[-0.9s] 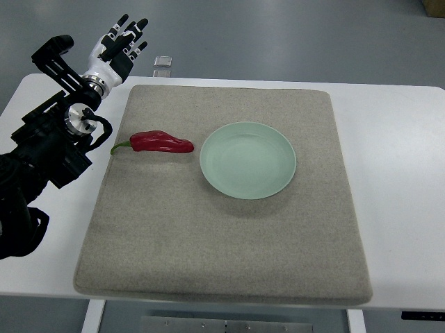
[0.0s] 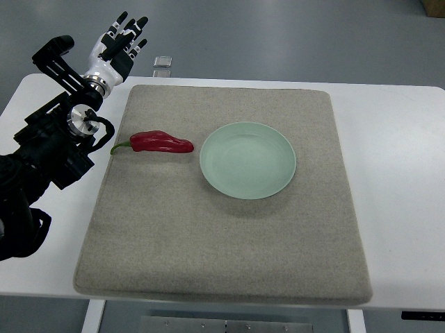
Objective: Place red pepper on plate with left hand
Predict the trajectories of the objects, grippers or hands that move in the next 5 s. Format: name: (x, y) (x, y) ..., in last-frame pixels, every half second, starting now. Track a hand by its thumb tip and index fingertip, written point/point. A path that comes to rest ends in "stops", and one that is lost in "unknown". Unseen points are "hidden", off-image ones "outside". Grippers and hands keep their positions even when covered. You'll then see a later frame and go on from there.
red pepper: (157, 142) (157, 142) (157, 142) (157, 142) (157, 142) (157, 142) (157, 142) (157, 142) (156, 142) (159, 129) (197, 126)
black and white robot hand: (145, 19)/(126, 13) (149, 22)/(129, 14) (175, 42)/(160, 22) (182, 88)/(180, 50) (160, 131)/(181, 94) (158, 150)/(188, 113) (157, 156)/(188, 122) (156, 153)/(180, 132) (161, 145)/(173, 136) (165, 133)/(177, 124) (204, 130)/(215, 121)

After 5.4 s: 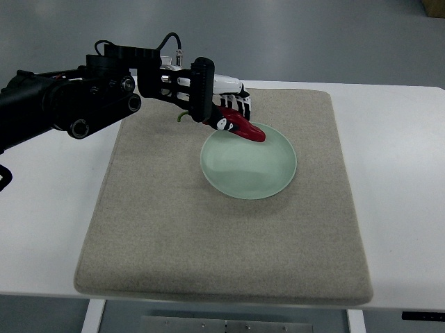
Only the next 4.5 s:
red pepper: (229, 123) (244, 149) (245, 157) (245, 154) (243, 152) stops
black and white robot hand: (236, 128)/(248, 119) (249, 152)/(265, 141) (241, 156)/(264, 133) (218, 129)/(236, 99) (187, 75)/(184, 52) (157, 21)/(131, 5) (165, 16)/(142, 1) (163, 26)/(140, 13) (164, 31)/(142, 19) (165, 29)/(143, 19)

